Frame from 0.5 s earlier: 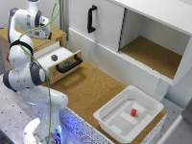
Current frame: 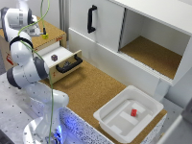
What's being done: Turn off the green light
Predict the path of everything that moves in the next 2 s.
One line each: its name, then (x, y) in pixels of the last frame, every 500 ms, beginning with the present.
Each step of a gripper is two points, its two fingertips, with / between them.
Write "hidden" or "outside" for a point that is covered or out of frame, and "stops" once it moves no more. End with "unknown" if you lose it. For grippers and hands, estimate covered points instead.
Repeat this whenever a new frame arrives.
gripper: (31, 36)/(19, 36) (27, 36)/(17, 37) (24, 37)/(22, 37) (26, 39)/(26, 39) (27, 37)/(27, 37)

